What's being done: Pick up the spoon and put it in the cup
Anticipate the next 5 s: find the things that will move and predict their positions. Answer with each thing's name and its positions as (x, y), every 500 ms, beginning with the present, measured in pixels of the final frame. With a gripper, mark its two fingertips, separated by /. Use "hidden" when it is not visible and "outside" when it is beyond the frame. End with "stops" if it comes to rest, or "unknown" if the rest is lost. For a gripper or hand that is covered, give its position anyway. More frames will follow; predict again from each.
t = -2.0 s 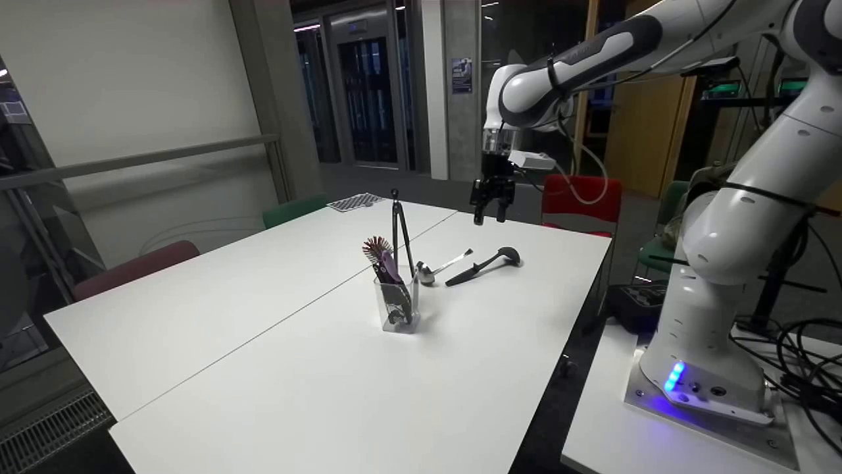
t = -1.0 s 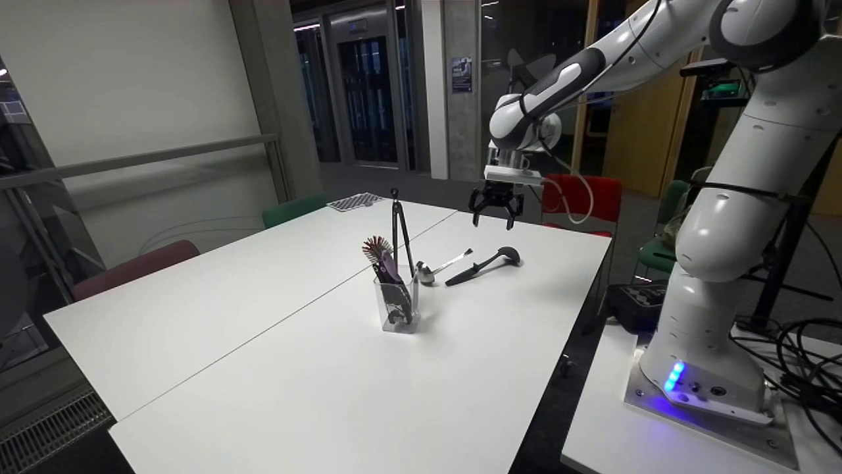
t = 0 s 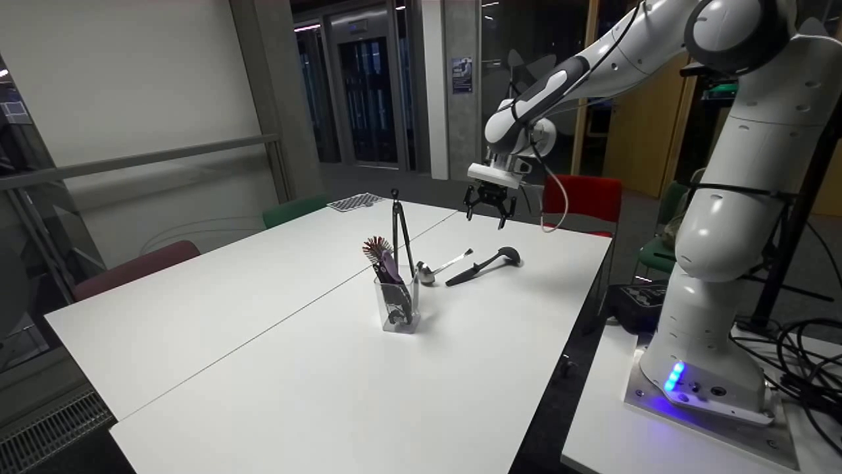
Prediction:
gripper: (498, 229)/(470, 220) (508, 232)/(486, 222) (508, 237)/(487, 228) (501, 241)/(480, 232) (501, 246)/(481, 239) (508, 256)/(488, 250) (513, 261)/(494, 255) (512, 256)/(493, 250) (507, 253)/(489, 246) (504, 254)/(486, 248) (504, 260)/(487, 254)

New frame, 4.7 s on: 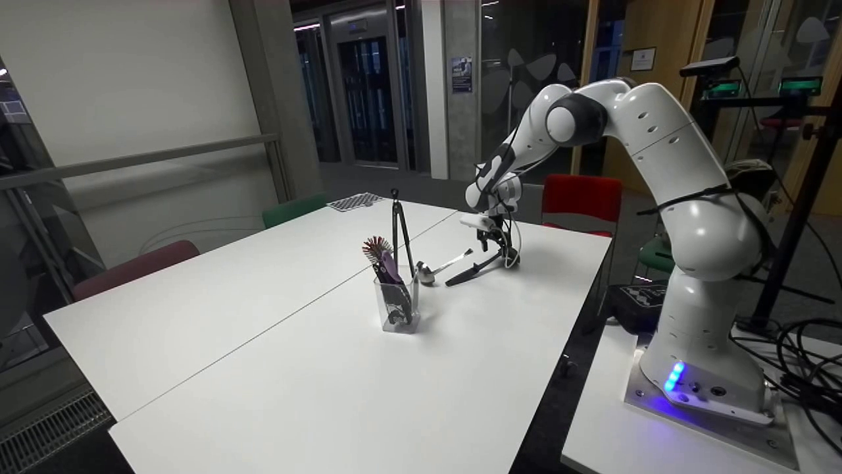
black ladle spoon: (485, 266) (486, 267) (487, 267) (487, 266) (487, 265) (484, 263) (484, 263) (485, 264) (488, 262) (493, 242) (499, 222)
gripper: (504, 256)/(486, 250) (504, 261)/(487, 255) (499, 263)/(492, 261) (496, 262)/(495, 262) (498, 263)/(494, 261) (503, 263)/(489, 258) (503, 261)/(487, 256) (498, 262)/(492, 260) (495, 259)/(493, 258) (492, 248)/(491, 247) (500, 216)/(499, 216)

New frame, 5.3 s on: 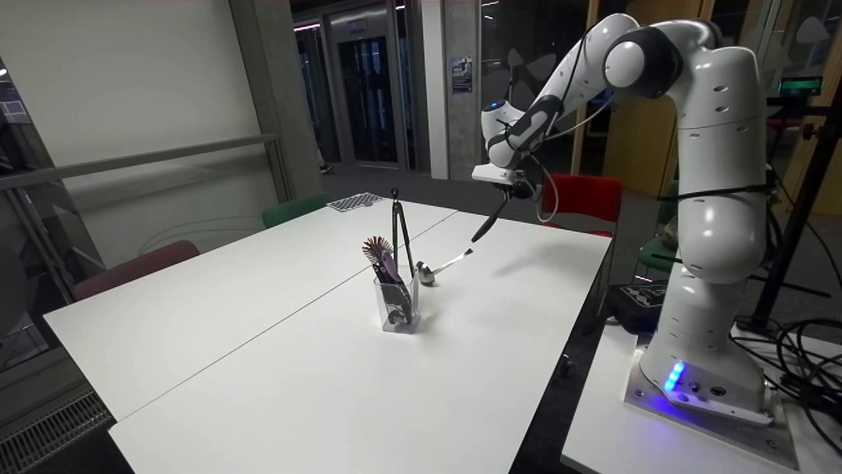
black ladle spoon: (503, 208) (510, 177) (504, 160) (495, 152) (483, 141) (472, 130) (461, 125) (442, 127) (413, 131) (397, 139) (392, 145)
gripper: (509, 198)/(507, 198) (519, 164)/(517, 164) (506, 143)/(504, 143) (502, 141)/(501, 140) (493, 127)/(491, 126) (474, 105)/(472, 105) (459, 98)/(458, 98) (448, 97)/(446, 98) (410, 104)/(409, 104) (389, 117)/(387, 117) (383, 120)/(381, 120)

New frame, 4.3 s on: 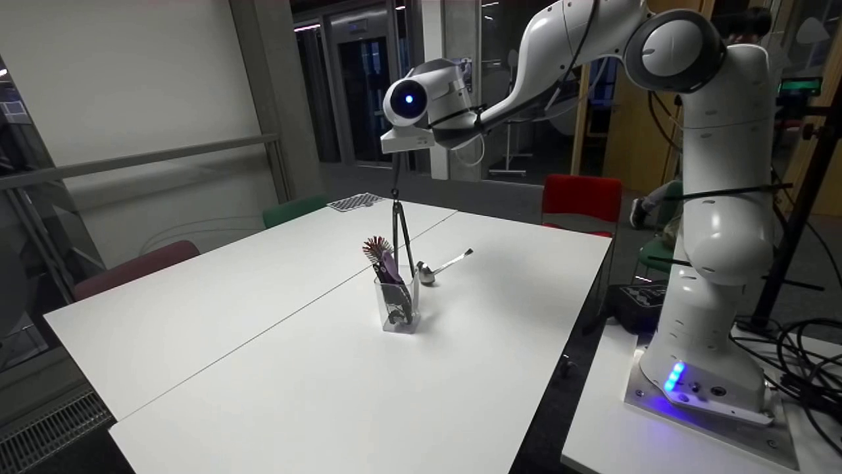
black ladle spoon: (400, 137) (393, 144) (391, 145) (391, 145) (391, 145) (387, 150) (379, 161) (375, 172) (373, 182) (370, 193) (379, 205)
gripper: (394, 112)/(392, 113) (384, 120)/(382, 120) (383, 119)/(382, 119) (384, 119)/(382, 119) (384, 119)/(382, 119) (384, 119)/(382, 120) (374, 135)/(372, 136) (358, 141)/(356, 141) (351, 157)/(350, 158) (355, 164)/(353, 165) (368, 173)/(366, 174)

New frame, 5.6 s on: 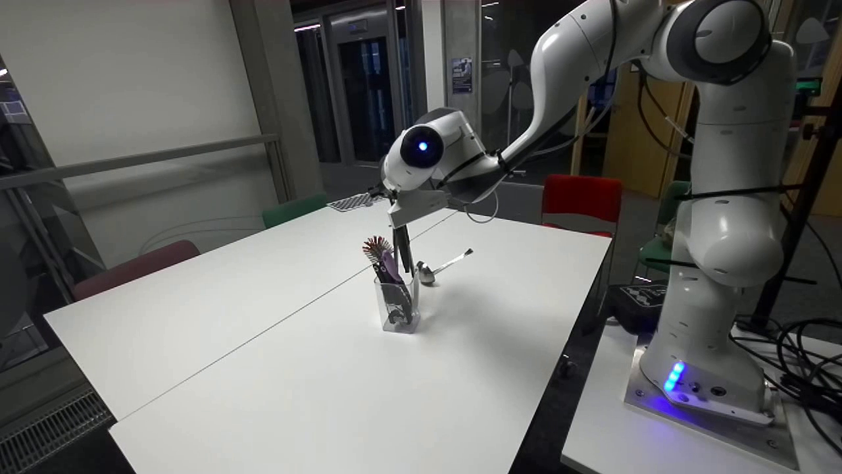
black ladle spoon: (395, 220) (399, 217) (399, 213) (393, 214) (389, 225) (388, 237) (386, 248) (386, 257) (387, 261) (387, 263) (388, 271)
gripper: (386, 191)/(384, 192) (397, 187)/(395, 188) (393, 182)/(391, 183) (387, 182)/(385, 183) (380, 197)/(378, 198) (375, 213)/(374, 214) (374, 217)/(373, 217) stops

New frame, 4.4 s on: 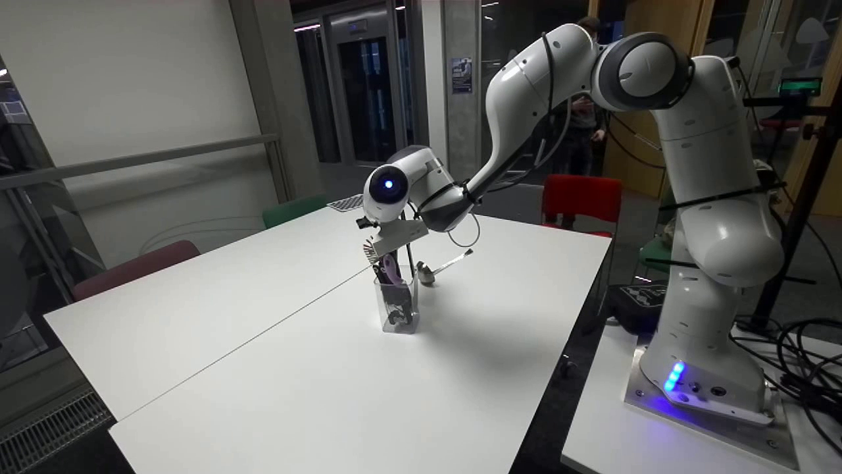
gripper: (377, 221)/(376, 222) (377, 221)/(376, 222) (377, 221)/(376, 222) (375, 221)/(363, 226) (366, 213)/(334, 224) (385, 195)/(350, 202) (391, 185)/(355, 183) (394, 163)/(358, 151) (409, 183)/(373, 161) (426, 229)/(390, 210) (428, 234)/(391, 215)

